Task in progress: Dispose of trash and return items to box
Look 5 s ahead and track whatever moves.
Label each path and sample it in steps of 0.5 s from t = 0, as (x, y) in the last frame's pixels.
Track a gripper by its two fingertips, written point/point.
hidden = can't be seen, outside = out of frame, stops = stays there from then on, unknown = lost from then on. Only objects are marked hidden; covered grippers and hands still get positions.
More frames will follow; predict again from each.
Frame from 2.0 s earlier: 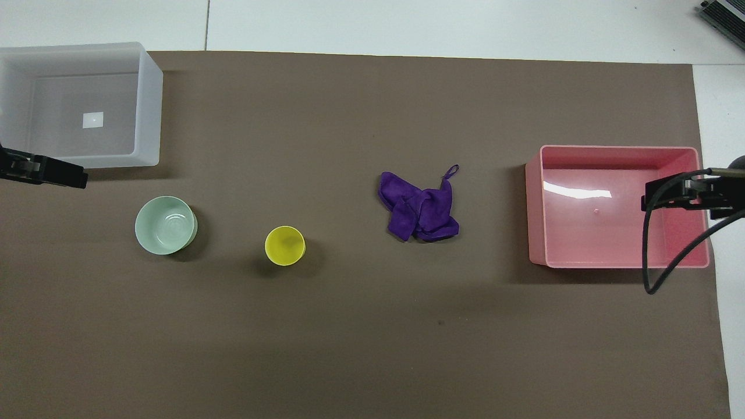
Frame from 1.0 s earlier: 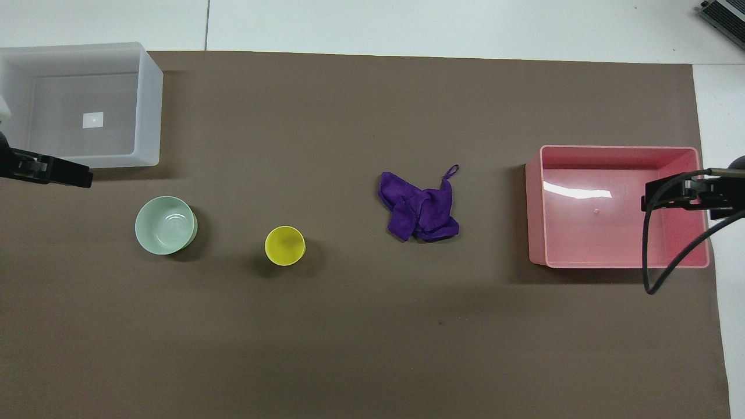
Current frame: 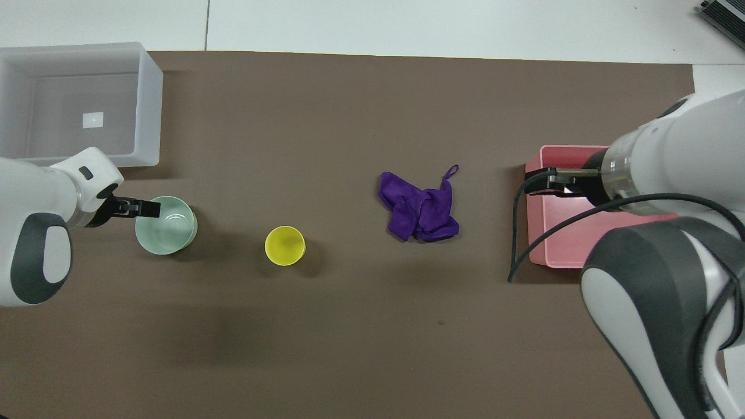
light green bowl: (166, 226) (166, 226) (166, 226) (166, 224) (159, 207) (124, 166) (93, 127) (82, 102) (85, 101) (88, 104) (90, 107)
purple cloth: (419, 206) (419, 206) (419, 206) (419, 206) (419, 206) (419, 206) (419, 206) (420, 205) (423, 202) (430, 193) (457, 190)
robot's left gripper: (153, 207)/(107, 205) (166, 219)/(123, 216) (169, 223)/(131, 221) (149, 221)/(146, 221) (120, 195)/(119, 195) (85, 156)/(83, 156) (52, 113)/(50, 114) (54, 106)/(52, 106) (61, 106)/(59, 106) (61, 108)/(59, 108) (69, 95)/(35, 101)
robot's right gripper: (597, 192)/(538, 189) (553, 192)/(497, 187) (511, 188)/(460, 179) (465, 191)/(418, 188) (443, 195)/(399, 193) (436, 202)/(395, 206) (439, 207)/(401, 212) (424, 208)/(414, 209) (421, 204)/(414, 203) (427, 197)/(420, 196) (455, 196)/(447, 195)

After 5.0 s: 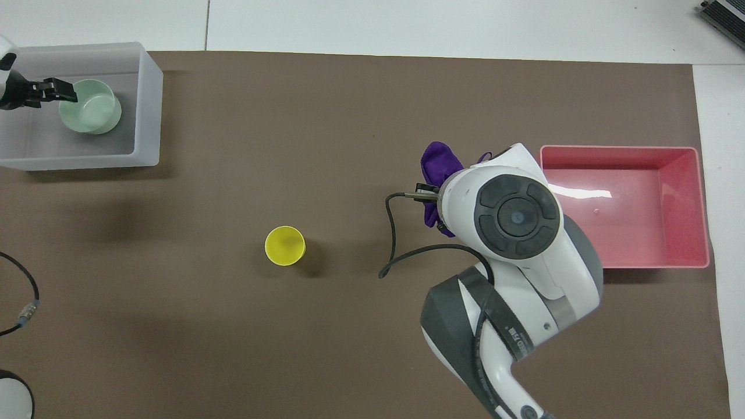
yellow cup: (285, 246) (285, 246) (285, 246) (285, 246) (285, 246) (285, 246) (287, 242) (272, 218) (247, 197) (167, 140) (76, 82)
purple cloth: (458, 190) (498, 185) (544, 182) (596, 184) (605, 194) (599, 201) (592, 206) stops
robot's left gripper: (69, 95)/(34, 100) (88, 98)/(38, 100) (166, 152)/(114, 152) (244, 208)/(196, 201) (283, 233)/(240, 226) (281, 242)/(249, 238) (275, 241)/(273, 241) (238, 202)/(237, 202) (145, 141)/(144, 141) (62, 97)/(61, 98) (53, 86)/(52, 87)
robot's right gripper: (456, 196)/(447, 195) (492, 191)/(484, 189) (550, 183)/(541, 182) (613, 186)/(604, 186) (613, 199)/(605, 199) (603, 207)/(596, 207) (599, 211)/(591, 211) (610, 213)/(579, 213) (623, 207)/(580, 206) (625, 199)/(579, 196) (613, 200)/(565, 194)

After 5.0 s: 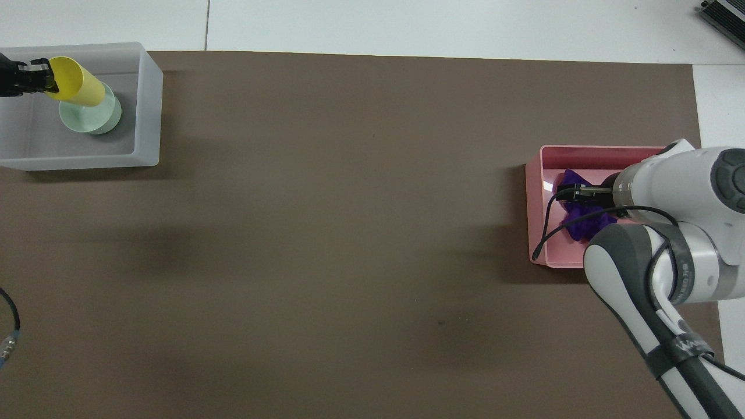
yellow cup: (74, 81) (71, 91) (81, 94) (85, 98) (85, 99) (85, 99) hidden (85, 99) stops
robot's left gripper: (53, 86)/(52, 87) (48, 95)/(47, 95) (61, 99)/(60, 99) (71, 98)/(56, 103) (86, 86)/(42, 92) (128, 108)/(78, 106) (172, 138)/(119, 138) (145, 134)/(86, 135) (116, 139)/(50, 134) (101, 163)/(33, 153) (67, 192)/outside
robot's right gripper: (614, 200)/(565, 194) (638, 193)/(584, 185) (665, 191)/(605, 180) (697, 195)/(632, 182) (698, 196)/(633, 186) (705, 206)/(638, 196) stops

